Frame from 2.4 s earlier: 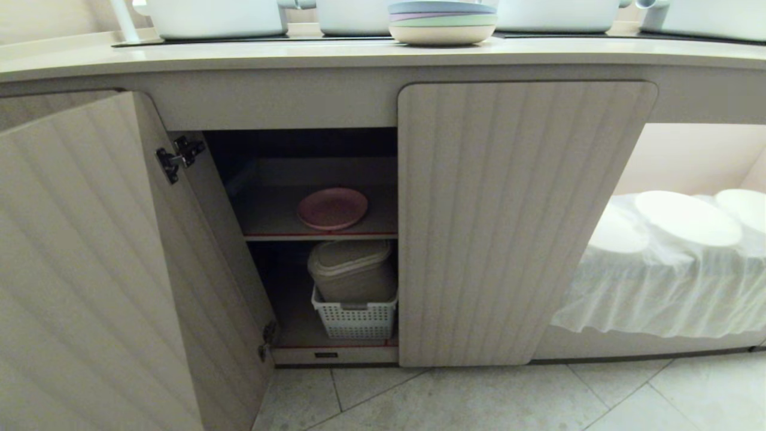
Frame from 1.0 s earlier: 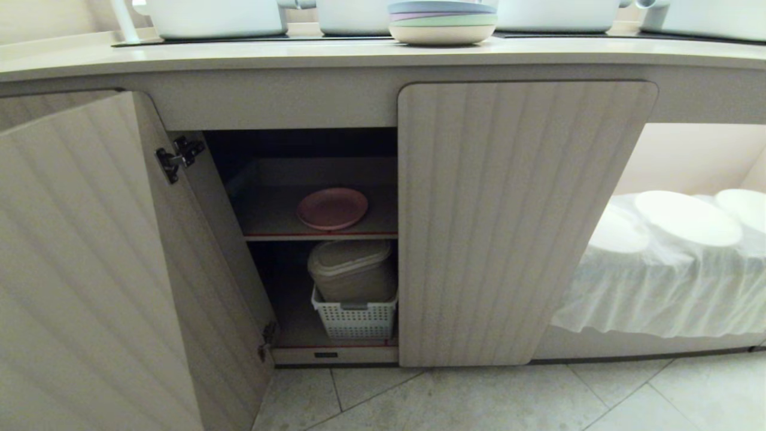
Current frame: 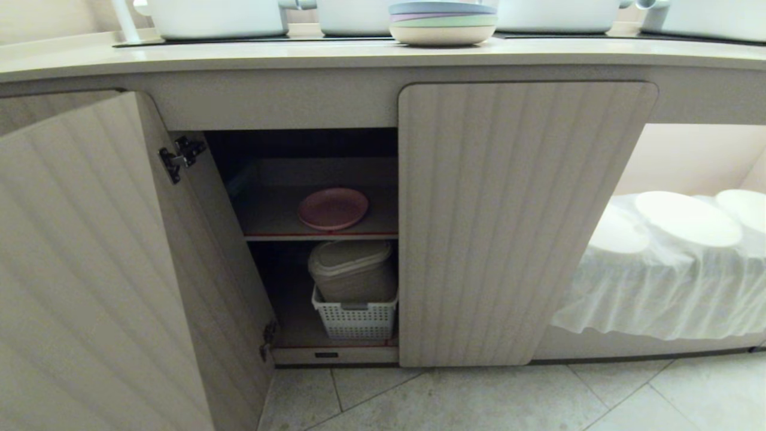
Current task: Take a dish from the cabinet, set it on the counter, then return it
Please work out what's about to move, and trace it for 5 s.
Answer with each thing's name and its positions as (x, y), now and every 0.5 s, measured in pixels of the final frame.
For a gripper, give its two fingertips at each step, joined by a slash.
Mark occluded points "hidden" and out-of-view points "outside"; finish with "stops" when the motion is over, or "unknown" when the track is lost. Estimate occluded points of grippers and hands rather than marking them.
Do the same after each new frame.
ribbed beige cabinet door: (89, 295) (95, 296) (100, 297) (101, 297) (103, 297) (106, 298) (113, 298) (120, 298) (127, 298) (117, 297) (100, 295)
robot's left gripper: outside outside outside outside outside outside outside outside (13, 351)/(14, 350) (46, 339)/(46, 338) (43, 329)/(44, 328)

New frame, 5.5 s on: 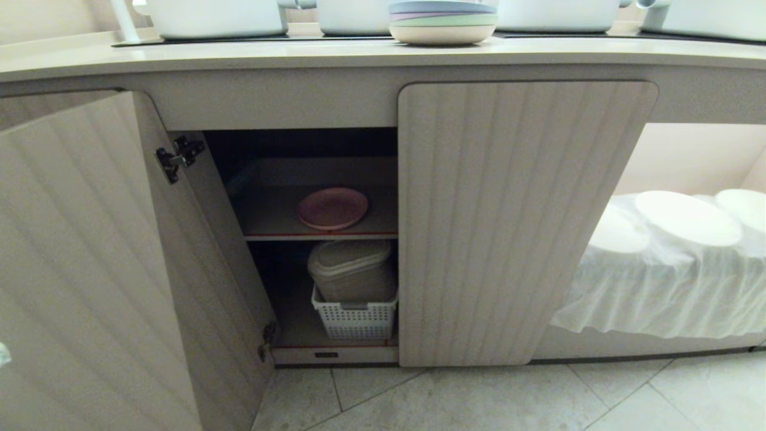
ribbed beige cabinet door: (81, 293) (82, 293) (81, 293) (81, 293) (81, 293) (81, 293) (81, 293) (84, 293) (86, 293) (94, 294) (109, 296)

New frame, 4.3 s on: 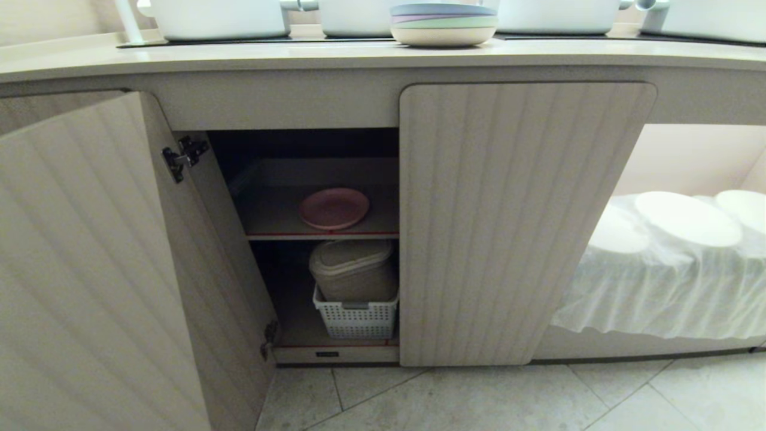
ribbed beige cabinet door: (87, 293) (102, 295) (116, 297) (126, 296) (141, 294) (163, 290) (190, 283) (222, 274) (250, 260) (270, 245) (281, 234)
robot's left gripper: outside outside outside (33, 345)/(35, 345) (83, 344)/(84, 344) (118, 292)/(118, 292) (150, 259)/(151, 259) (186, 227)/(186, 227) (217, 200)/(218, 200) (245, 180)/(246, 180) (263, 154)/(265, 154)

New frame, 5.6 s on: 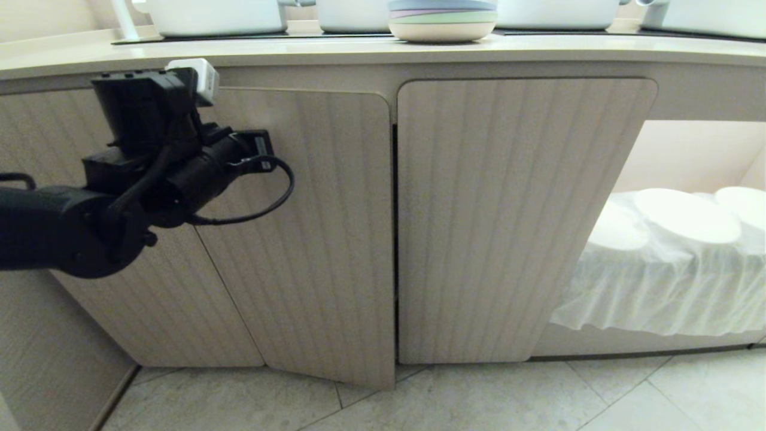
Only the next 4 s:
robot's left gripper: (246, 136)/(248, 136) (245, 138)/(246, 138) (216, 162)/(218, 162) (137, 177)/(140, 177) (30, 271)/(34, 272) (13, 400)/(17, 400) outside stops

